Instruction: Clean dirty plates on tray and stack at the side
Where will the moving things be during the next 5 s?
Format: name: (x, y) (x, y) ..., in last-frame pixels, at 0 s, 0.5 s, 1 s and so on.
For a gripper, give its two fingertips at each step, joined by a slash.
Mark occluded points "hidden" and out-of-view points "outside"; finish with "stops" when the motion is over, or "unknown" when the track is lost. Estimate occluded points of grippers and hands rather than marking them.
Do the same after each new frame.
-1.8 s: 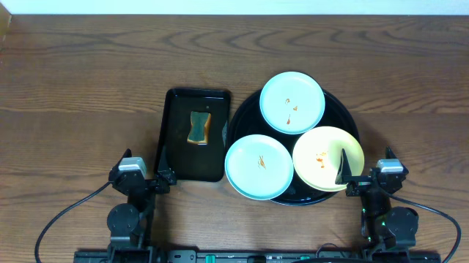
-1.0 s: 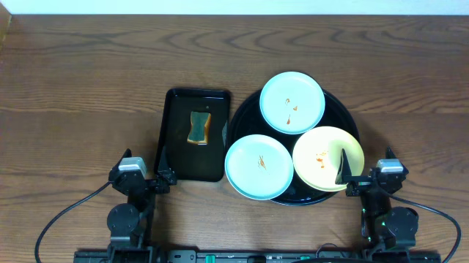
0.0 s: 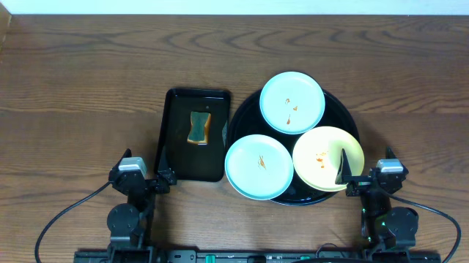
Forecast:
green and orange sponge: (199, 128) (199, 128) (199, 128) (199, 128) (199, 128) (199, 128) (199, 128) (199, 128) (200, 129) (195, 117) (194, 127)
robot's left gripper: (136, 153)/(169, 153) (136, 153)/(169, 153) (136, 154)/(169, 153) (137, 151)/(169, 148) (139, 128)/(171, 124) (144, 114)/(175, 110) (182, 101)/(204, 101) (195, 124)/(210, 123) (200, 128)/(208, 128) (198, 119)/(200, 119) (196, 126)/(197, 126)
robot's right gripper: (343, 150)/(384, 148) (343, 150)/(384, 148) (343, 150)/(383, 149) (346, 150)/(386, 152) (342, 144)/(381, 148) (331, 137)/(367, 140) stops

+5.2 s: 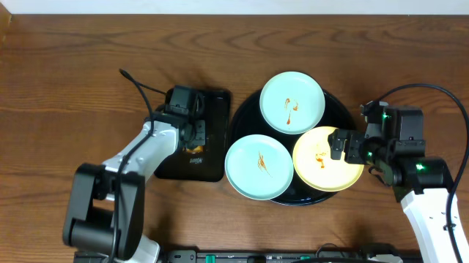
green and orange sponge: (194, 137) (194, 138) (193, 126) (190, 113) (191, 107) (188, 95) stops
robot's left gripper: (197, 136)/(198, 136) (197, 137)/(199, 137) (195, 119)/(196, 119) (192, 114)/(194, 114) (193, 105)/(195, 105) (190, 93)/(192, 93) stops
robot's right gripper: (330, 138)/(366, 141) (330, 138)/(366, 141) (330, 138)/(366, 141) (320, 147)/(354, 148) (300, 163)/(329, 163) (286, 172)/(310, 178) (279, 174)/(302, 181) (276, 173)/(299, 182) (275, 174)/(296, 183) (279, 180)/(285, 183) (281, 183)/(283, 183)

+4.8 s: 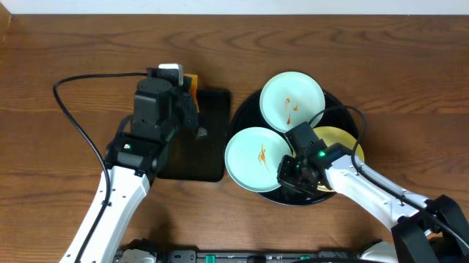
green and orange sponge: (186, 94) (186, 96) (186, 98) (186, 102) (186, 105) (190, 113) (202, 131) (212, 140) (217, 136) (221, 124) (255, 138)
light blue plate: (259, 159) (254, 167) (250, 171) (254, 162) (257, 159) stops
robot's left gripper: (188, 94)/(190, 94) (188, 95)/(190, 95) (188, 98)/(190, 98) (188, 101)/(190, 101) (188, 103)/(190, 103) (192, 111)/(193, 111) (206, 131)/(207, 131) (216, 138)/(218, 138) (226, 134)/(227, 134) (222, 119)/(223, 119) (262, 137)/(263, 137)
robot's right gripper: (281, 181)/(284, 182) (279, 182)/(282, 184) (281, 181)/(281, 181) (286, 169)/(286, 169) stops

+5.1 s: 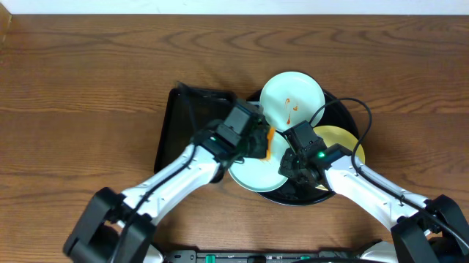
green and orange sponge: (263, 142) (273, 159) (251, 143) (233, 134) (214, 132) (196, 129) stops
light blue plate: (259, 159) (262, 159) (259, 159) (264, 152) (274, 139) (283, 126) (317, 117) (351, 108) (385, 99) (392, 111) (398, 122)
robot's left gripper: (267, 142)/(268, 143) (276, 159)/(277, 159) (251, 141)/(253, 141) (223, 133)/(225, 133) (194, 125)/(195, 125) stops
robot's right gripper: (289, 169)/(289, 169) (290, 170)/(290, 170) (289, 169)/(289, 169) (290, 169)/(290, 169) (303, 142)/(303, 142) (313, 114)/(313, 114) (315, 106)/(315, 106) (332, 104)/(332, 104) (424, 112)/(424, 112) (443, 137)/(443, 137) (379, 139)/(387, 145)

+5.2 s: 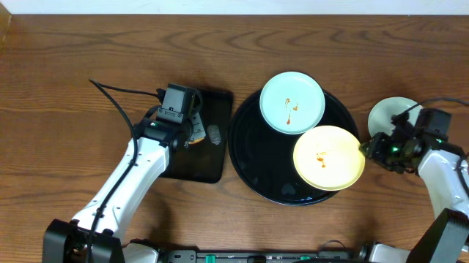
green and orange sponge: (196, 129) (199, 129) (202, 128) (217, 126) (235, 135) (254, 143) (266, 149) (259, 143) (272, 152) (264, 153) (248, 141)
yellow plate: (329, 158) (315, 161) (300, 165) (287, 166) (284, 166) (282, 166) stops
robot's left gripper: (193, 125)/(195, 124) (193, 125)/(195, 124) (194, 125)/(195, 124) (221, 125)/(222, 124) (274, 153)/(276, 154) (288, 170)/(290, 171) (264, 144)/(266, 144) (258, 136)/(259, 136) (281, 155)/(282, 155) (260, 152)/(262, 152) (246, 137)/(247, 138)
robot's right gripper: (360, 148)/(369, 153) (354, 165)/(355, 166) (335, 171)/(335, 171) (317, 167)/(317, 167) (315, 168)/(315, 168) (313, 169)/(313, 169) (310, 173)/(310, 173) stops

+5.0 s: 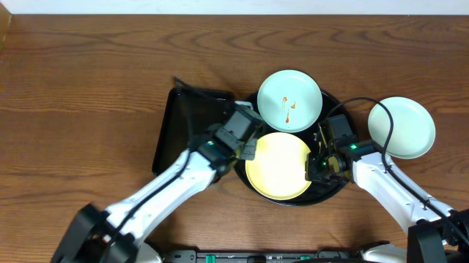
green and orange sponge: (248, 141) (213, 127) (209, 127) (205, 127) stops
yellow plate: (280, 166) (288, 156) (297, 142) (305, 128) (319, 119) (357, 118) (396, 116) (416, 117) (409, 122) (403, 126) (403, 126)
robot's left gripper: (246, 137)/(247, 138) (211, 125)/(212, 125) (203, 122)/(204, 122) stops
robot's right gripper: (311, 174)/(311, 174) (322, 151)/(322, 151) (330, 126)/(330, 126) (329, 112)/(329, 112) (337, 109)/(337, 109) (372, 109)/(372, 109) (438, 128)/(438, 128) (441, 135)/(446, 140) (385, 108)/(394, 112) (336, 96)/(352, 96) (313, 104)/(320, 105)

